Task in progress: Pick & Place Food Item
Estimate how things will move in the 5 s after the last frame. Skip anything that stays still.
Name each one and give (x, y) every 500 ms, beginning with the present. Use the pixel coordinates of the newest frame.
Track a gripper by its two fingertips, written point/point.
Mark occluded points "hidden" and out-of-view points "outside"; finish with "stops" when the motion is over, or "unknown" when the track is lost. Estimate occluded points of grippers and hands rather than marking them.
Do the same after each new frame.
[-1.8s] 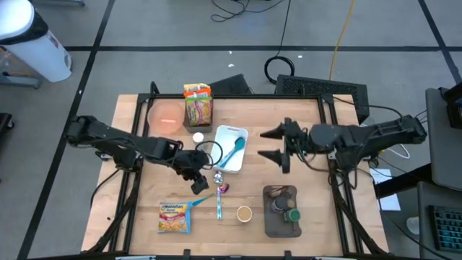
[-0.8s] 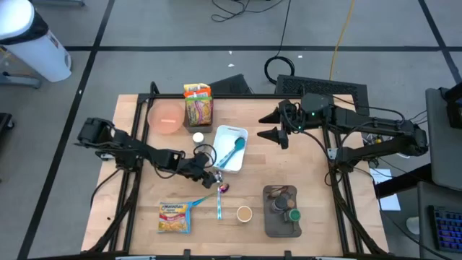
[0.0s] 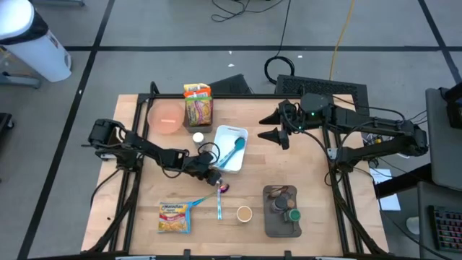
silver spoon with blue-white handle: (219, 194) (217, 186) (224, 147) (248, 132) (254, 124) (261, 116) (257, 114) (255, 109) (254, 111) (253, 115) (255, 129)
robot's left gripper: (216, 178)/(219, 180) (217, 164)/(217, 164) (216, 121)/(216, 121) (238, 111)/(238, 111) (241, 106)/(241, 106) (242, 105)/(242, 105) (238, 103)/(238, 103) (237, 98)/(237, 98) (236, 99)/(236, 99) (237, 102)/(237, 102) (246, 115)/(246, 115)
robot's right gripper: (258, 135)/(259, 123) (258, 134)/(259, 123) (258, 141)/(258, 129) (282, 150)/(280, 134) (302, 149)/(299, 133) (295, 150)/(292, 135) (269, 137)/(271, 124) (259, 122)/(264, 110) (256, 119)/(262, 109) (256, 120)/(261, 111) (251, 125)/(253, 117)

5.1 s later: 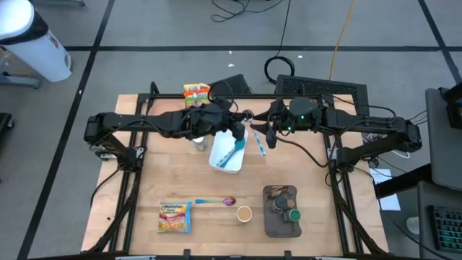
silver spoon with blue-white handle: (256, 132) (254, 138) (252, 144) (253, 143) (254, 142) (255, 136) (256, 122) (257, 108) (255, 102) (253, 97) (251, 92)
robot's left gripper: (246, 116)/(246, 116) (249, 122)/(249, 122) (246, 125)/(246, 125) (248, 122)/(248, 122) (250, 121)/(250, 121) (250, 120)/(251, 122) (247, 113)/(252, 119) (241, 90)/(248, 98) (243, 90)/(252, 100) (246, 92)/(256, 101) (245, 88)/(254, 96)
robot's right gripper: (251, 124)/(253, 117) (251, 122)/(252, 117) (253, 115)/(255, 111) (253, 119)/(254, 115) (253, 120)/(253, 118) (251, 122)/(251, 122) (257, 103)/(257, 103) (265, 86)/(265, 86) (264, 75)/(264, 75) (266, 70)/(266, 70) (265, 69)/(265, 69)

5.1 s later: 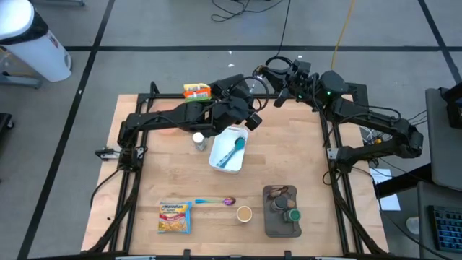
silver spoon with blue-white handle: (250, 91) (248, 91) (248, 91) (248, 89) (246, 91) (241, 102) (235, 113) (233, 125) (232, 136) (231, 144) (230, 146)
robot's left gripper: (245, 88)/(254, 96) (247, 90)/(252, 96) (244, 86)/(249, 92) (245, 86)/(246, 88) (248, 89)/(249, 90) (247, 90)/(248, 91) (231, 111)/(233, 112) (236, 141)/(237, 142) (231, 147)/(232, 147) (230, 143)/(231, 144) (228, 149)/(229, 150)
robot's right gripper: (264, 69)/(264, 69) (261, 67)/(261, 67) (261, 66)/(261, 66) (262, 66)/(262, 66) (261, 67)/(261, 67) (263, 69)/(265, 65) (285, 64)/(289, 57) (294, 76)/(298, 69) (293, 84)/(295, 77) stops

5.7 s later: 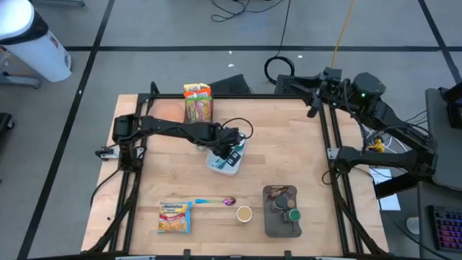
robot's left gripper: (227, 153)/(228, 154) (230, 153)/(231, 154) (230, 156)/(232, 157) (233, 155)/(237, 158) (232, 152)/(239, 156) (242, 135)/(248, 139) (225, 110)/(229, 118) (203, 134)/(207, 142) (213, 152)/(216, 159) (216, 126)/(219, 130) (209, 115)/(214, 118)
robot's right gripper: (291, 85)/(294, 79) (288, 85)/(291, 79) (288, 85)/(291, 79) (288, 86)/(291, 79) (288, 86)/(291, 79) (288, 85)/(291, 79) (286, 93)/(289, 87) (273, 125)/(273, 121) (275, 130)/(271, 126) (271, 132)/(267, 128) (270, 133)/(266, 127)

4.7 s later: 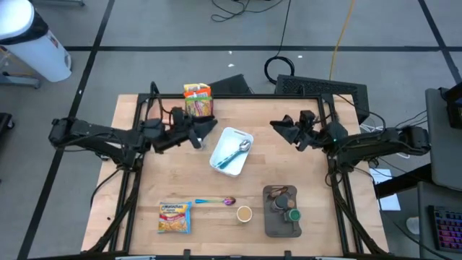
robot's left gripper: (216, 116)/(218, 121) (202, 121)/(208, 124) (181, 125)/(189, 129) (175, 122)/(183, 127) (178, 133)/(183, 139) (182, 140)/(187, 147) (190, 140)/(194, 148) (195, 140)/(200, 147) (199, 141)/(204, 147) (201, 142)/(206, 149) (203, 144)/(206, 153)
robot's right gripper: (273, 126)/(270, 123) (263, 139)/(259, 132) (251, 119)/(252, 110) (245, 110)/(248, 102) (246, 104)/(251, 98) (246, 104)/(250, 99) (247, 103)/(252, 98) (247, 105)/(252, 101) (246, 109)/(252, 104) stops

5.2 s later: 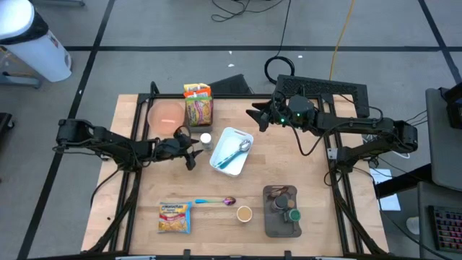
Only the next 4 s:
bin of ramen packets: (198, 109) (198, 109) (198, 109) (198, 109) (198, 109) (200, 109) (205, 108) (208, 109) (209, 109)
robot's left gripper: (200, 142)/(204, 151) (200, 139)/(204, 148) (201, 135)/(205, 143) (200, 135)/(204, 144) (200, 135)/(205, 146) (202, 134)/(206, 147) (212, 132)/(215, 145) (214, 142)/(215, 152) (213, 146)/(214, 154)

